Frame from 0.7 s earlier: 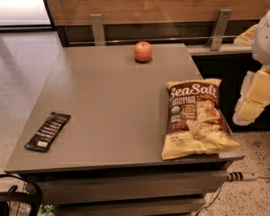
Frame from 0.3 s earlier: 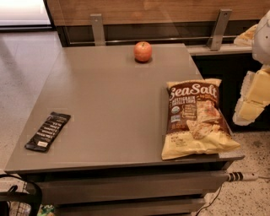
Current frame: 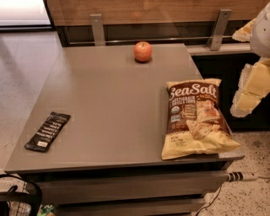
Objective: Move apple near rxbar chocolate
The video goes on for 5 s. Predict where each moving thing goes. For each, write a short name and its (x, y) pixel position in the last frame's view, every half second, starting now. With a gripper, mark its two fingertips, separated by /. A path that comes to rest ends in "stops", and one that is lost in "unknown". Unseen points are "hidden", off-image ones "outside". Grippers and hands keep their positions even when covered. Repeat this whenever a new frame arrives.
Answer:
robot gripper: (235, 114)/(233, 37) (208, 85)/(217, 22) (178, 66)/(195, 15) (160, 58)/(183, 16) (153, 55)/(177, 16) (148, 54)/(173, 18) (141, 53)/(166, 23) (138, 57)/(162, 29) (134, 60)/(157, 35) (131, 59)/(152, 37) (130, 55)/(142, 42)

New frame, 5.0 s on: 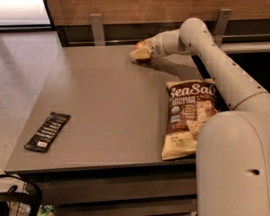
red apple: (143, 51) (142, 51) (140, 50) (143, 42) (143, 42) (141, 47) (139, 51) (137, 52) (127, 61) (112, 76) (102, 94)
robot gripper: (130, 55)/(142, 42) (131, 54)/(139, 43) (128, 52)/(135, 43) (131, 44)/(139, 34) (130, 45)/(138, 32) (127, 51)/(136, 35) (124, 57)/(133, 38) (123, 58)/(131, 39) (112, 69)/(121, 47) (96, 88)/(105, 63) (87, 106)/(96, 80)

